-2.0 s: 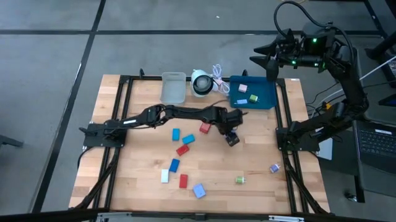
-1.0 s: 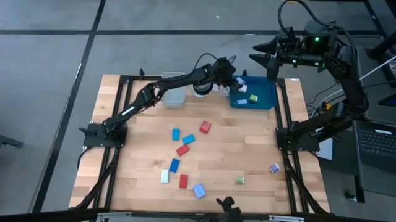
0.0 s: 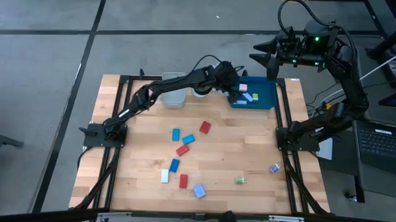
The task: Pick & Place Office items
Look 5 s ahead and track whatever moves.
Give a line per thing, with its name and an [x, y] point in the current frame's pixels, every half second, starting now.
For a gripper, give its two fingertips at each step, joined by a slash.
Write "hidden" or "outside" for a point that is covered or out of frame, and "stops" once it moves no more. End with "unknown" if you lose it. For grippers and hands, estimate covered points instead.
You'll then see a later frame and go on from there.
red charger plug: [205, 127] [205, 127] [205, 127] [205, 127] [210, 127] [216, 126] [236, 106] [238, 91] [241, 90] [237, 91] [236, 90]
robot's left gripper: [236, 85]/[241, 95] [202, 105]/[211, 113] [200, 123]/[209, 130] [201, 120]/[210, 126] [202, 126]/[211, 132] [207, 126]/[213, 130] [240, 103]/[245, 106] [241, 82]/[244, 84] [246, 86]/[249, 88] [246, 82]/[251, 85] [250, 64]/[253, 73]

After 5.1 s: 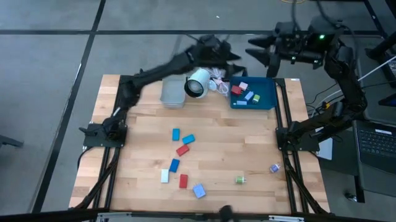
robot's left gripper: [241, 58]/[246, 68] [187, 52]/[193, 66] [169, 76]/[173, 92] [166, 93]/[168, 109] [164, 94]/[167, 110] [164, 94]/[167, 110] [172, 99]/[176, 115] [182, 102]/[185, 118] [182, 101]/[184, 117] [182, 96]/[185, 112] [182, 95]/[186, 111]
robot's right gripper: [246, 50]/[248, 41] [228, 88]/[229, 80] [227, 155]/[230, 145] [235, 183]/[240, 175] [244, 183]/[246, 174] [242, 184]/[244, 175] [242, 183]/[244, 175] [241, 179]/[243, 175] [238, 176]/[239, 175] [228, 146]/[229, 145] [235, 106]/[236, 106]

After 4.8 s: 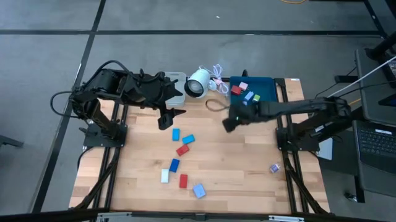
robot's left gripper: [182, 95]/[186, 111] [182, 94]/[186, 110] [182, 88]/[187, 102] [180, 75]/[187, 87] [183, 58]/[189, 71] [187, 53]/[191, 65] [189, 54]/[192, 66] [188, 56]/[194, 65] [208, 79]/[218, 89] [214, 94]/[224, 104] [213, 94]/[224, 104]
robot's right gripper: [231, 120]/[232, 119] [239, 94]/[240, 94] [237, 88]/[242, 88] [237, 92]/[244, 92] [252, 132]/[259, 128] [262, 163]/[272, 165] [252, 155]/[260, 151] [275, 159]/[271, 150] [283, 164]/[277, 156] [281, 173]/[274, 165] [277, 175]/[271, 167]

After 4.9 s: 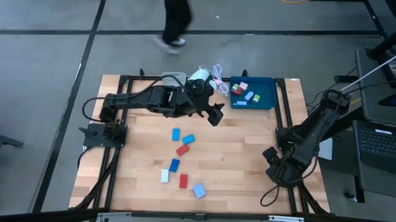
robot's left gripper: [213, 93]/[224, 103] [213, 95]/[223, 105] [213, 94]/[223, 104] [214, 94]/[224, 104] [215, 96]/[224, 107] [206, 82]/[216, 92] [175, 51]/[187, 59] [174, 53]/[184, 61] [178, 73]/[187, 80] [183, 123]/[189, 132] [182, 134]/[188, 143]
robot's right gripper: [277, 175]/[271, 167] [276, 173]/[271, 164] [274, 172]/[271, 165] [271, 173]/[269, 168] [236, 156]/[237, 151] [229, 110]/[232, 107] [240, 91]/[244, 89] [241, 88]/[248, 86] [236, 61]/[244, 60] [238, 48]/[246, 45] [235, 51]/[242, 48]

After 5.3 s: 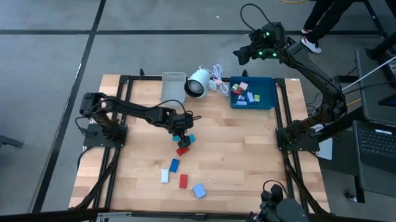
teal rectangular eraser: [188, 139] [188, 139] [188, 139] [187, 138] hidden hidden hidden hidden [173, 93] stops
robot's left gripper: [185, 131]/[189, 141] [189, 134]/[192, 145] [186, 135]/[189, 142] [190, 135]/[192, 140] [192, 107]/[196, 111] [170, 81]/[174, 84] [171, 84]/[176, 87] [174, 78]/[180, 83] [179, 121]/[184, 131] [186, 145]/[193, 154] [180, 145]/[187, 153]

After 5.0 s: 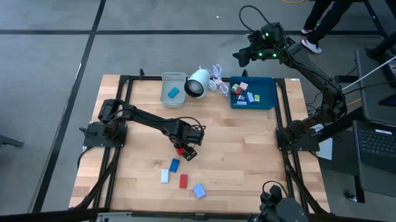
red rectangular eraser: [183, 150] [183, 150] [183, 150] [185, 134] [188, 110] hidden hidden [178, 84] stops
robot's left gripper: [180, 145]/[187, 153] [180, 147]/[187, 156] [180, 149]/[184, 154] [188, 141]/[192, 145] [174, 91]/[179, 94] [171, 78]/[175, 80] [172, 79]/[180, 84] [165, 103]/[177, 104] [172, 126]/[183, 127] [174, 130]/[185, 131] [173, 132]/[183, 134]
robot's right gripper: [233, 55]/[239, 51] [233, 55]/[239, 51] [233, 54]/[239, 51] [233, 54]/[239, 51] [233, 54]/[239, 51] [233, 54]/[239, 51] [233, 55]/[240, 52] [233, 56]/[239, 52] [232, 59]/[238, 54] [234, 65]/[239, 61] [234, 67]/[239, 62]

